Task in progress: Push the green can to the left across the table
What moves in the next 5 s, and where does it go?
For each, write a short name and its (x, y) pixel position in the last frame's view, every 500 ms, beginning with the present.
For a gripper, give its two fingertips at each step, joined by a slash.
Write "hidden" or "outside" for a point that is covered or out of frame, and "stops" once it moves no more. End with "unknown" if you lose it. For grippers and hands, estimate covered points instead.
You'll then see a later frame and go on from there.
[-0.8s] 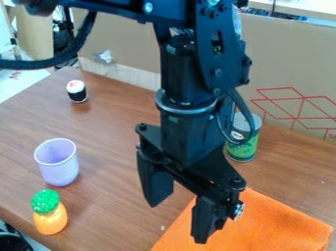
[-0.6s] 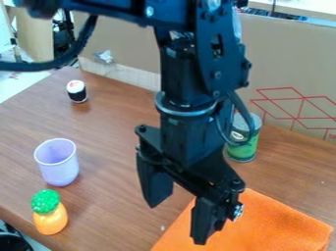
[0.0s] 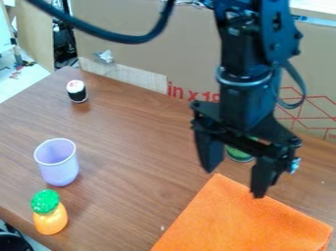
green can: (244, 137) (244, 137) (244, 137) (244, 137) (244, 137) (239, 135) (207, 128) (169, 121) (144, 116) (141, 116) (141, 116)
black robot gripper: (211, 170)/(257, 195) (245, 144)/(290, 164) (252, 146)/(294, 164) (259, 147)/(297, 163) (263, 147)/(301, 163) (258, 146)/(295, 162) (225, 139)/(259, 153) (186, 130)/(219, 142) (159, 113)/(191, 124) (159, 105)/(193, 117) (159, 124)/(198, 142)

